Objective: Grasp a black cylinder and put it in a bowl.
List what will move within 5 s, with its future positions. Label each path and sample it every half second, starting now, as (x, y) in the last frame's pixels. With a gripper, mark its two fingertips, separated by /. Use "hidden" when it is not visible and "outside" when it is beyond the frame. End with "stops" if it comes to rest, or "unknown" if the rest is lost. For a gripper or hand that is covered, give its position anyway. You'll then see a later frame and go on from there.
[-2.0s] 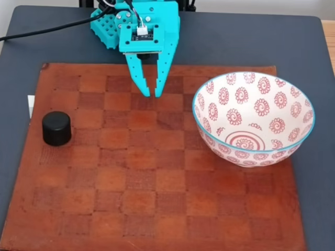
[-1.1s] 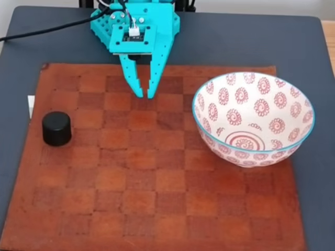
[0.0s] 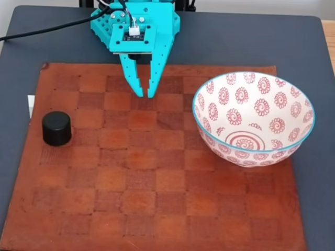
turquoise gripper: (141, 96)/(150, 97) (132, 79)/(146, 80) (124, 62)/(142, 63) (91, 70)/(128, 70) (52, 85)/(109, 85) (26, 102)/(92, 104) (23, 117)/(84, 117) (22, 124)/(80, 124) (20, 132)/(75, 130) (35, 134)/(75, 130) (51, 132)/(79, 126)

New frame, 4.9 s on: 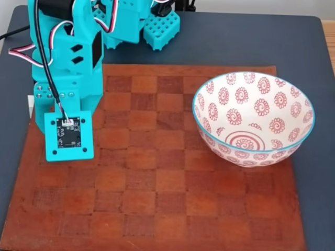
black cylinder: hidden hidden (104, 81) (141, 51) (202, 37) (254, 60) (265, 73) (253, 91) (250, 121) (247, 130) (245, 132)
turquoise gripper: (47, 136)/(75, 131) (64, 115)/(95, 107) (81, 95)/(116, 84) (121, 61)/(158, 55) (183, 49)/(219, 43) (237, 74)/(270, 64) (251, 88)/(280, 75) (237, 101)/(266, 85) (228, 105)/(261, 89) (218, 76)/(232, 73) (168, 58)/(177, 58)

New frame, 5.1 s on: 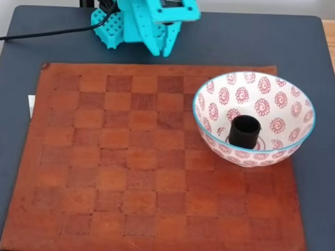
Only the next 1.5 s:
turquoise gripper: (157, 55)/(165, 56) (139, 66)/(148, 68) (139, 82)/(148, 83) (140, 87)/(149, 88)

